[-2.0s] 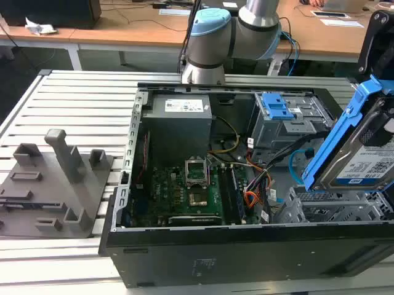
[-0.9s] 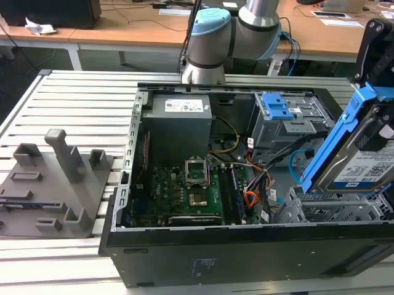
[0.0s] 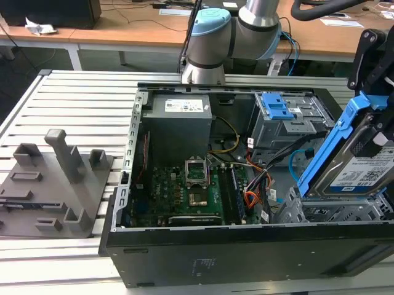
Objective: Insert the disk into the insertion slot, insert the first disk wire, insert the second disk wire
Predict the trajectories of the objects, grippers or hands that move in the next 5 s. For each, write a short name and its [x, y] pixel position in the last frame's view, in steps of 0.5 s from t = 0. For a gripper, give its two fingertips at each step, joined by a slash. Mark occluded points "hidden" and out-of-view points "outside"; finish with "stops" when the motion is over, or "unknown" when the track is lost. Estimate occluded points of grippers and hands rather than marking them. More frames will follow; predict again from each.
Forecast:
hard disk in blue caddy: [360, 149] [359, 151] [357, 154] [356, 155] [357, 151] [354, 152] [351, 155] [348, 159] [344, 164] [340, 169] [336, 176]
gripper: [349, 134]/[361, 152] [347, 137]/[359, 154] [346, 139]/[357, 157] [344, 142]/[355, 160] [347, 138]/[358, 154] [345, 136]/[355, 151] [341, 141]/[351, 157] [338, 145]/[347, 160] [334, 151]/[343, 166] [329, 157]/[338, 173] [327, 160]/[336, 175]

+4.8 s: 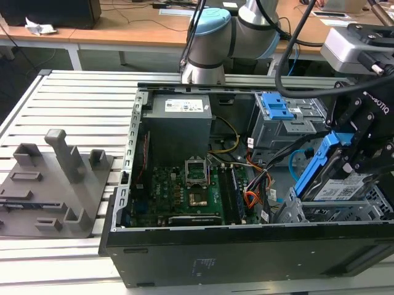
hard disk in blue caddy: [338, 173] [333, 181] [329, 190] [324, 199] [320, 208] [318, 211] stops
gripper: [328, 159]/[337, 174] [326, 162]/[335, 177] [325, 163]/[333, 178] [323, 167]/[331, 182] [323, 166]/[331, 182] [323, 167]/[331, 181] [327, 174]/[327, 174] [326, 175]/[326, 175] [322, 180]/[322, 181] [320, 184]/[320, 184] [319, 185]/[319, 186]

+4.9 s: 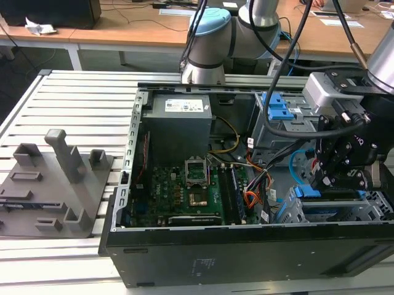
gripper: [319, 185]/[319, 185] [323, 185]/[323, 186] [323, 185]/[324, 186] [323, 185]/[324, 186] [323, 185]/[324, 186] [320, 178]/[327, 193] [335, 178]/[343, 192] [344, 177]/[353, 191] [351, 171]/[360, 185] [351, 170]/[361, 185] [350, 167]/[359, 181]

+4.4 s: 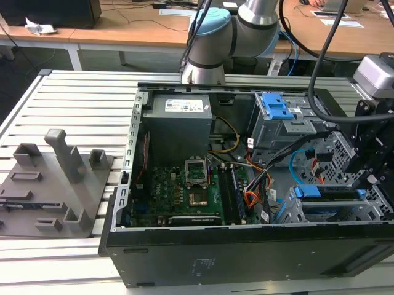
gripper: [351, 170]/[361, 185] [351, 168]/[360, 183] [348, 163]/[357, 176] [343, 154]/[352, 167] [341, 148]/[350, 160] [334, 146]/[341, 158] [324, 150]/[331, 162] [323, 152]/[330, 163] [324, 155]/[327, 160] [325, 156]/[327, 159] [328, 161]/[330, 164]

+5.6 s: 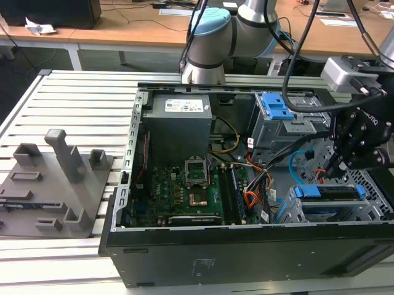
multicolored disk power wire with black connector: [322, 174] [324, 176] [327, 179] [328, 180] stops
gripper: [332, 169]/[334, 172] [333, 170]/[335, 173] [336, 175]/[338, 178] [341, 183]/[343, 186] [343, 183]/[345, 187] [342, 179]/[345, 183] [342, 179]/[345, 183] [342, 180]/[344, 184] stops

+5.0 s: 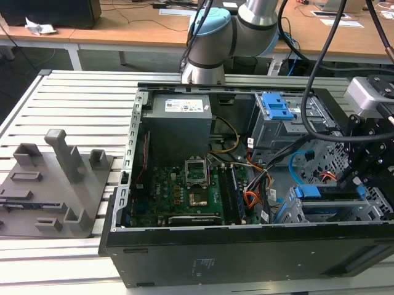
gripper: [345, 181]/[347, 185] [344, 182]/[346, 186] [344, 184]/[346, 187] [342, 182]/[347, 190] [351, 172]/[356, 180] [351, 171]/[356, 179] [354, 174]/[354, 175] [354, 174]/[354, 175] [344, 175]/[345, 175] [336, 175]/[337, 176] [335, 175]/[335, 176]

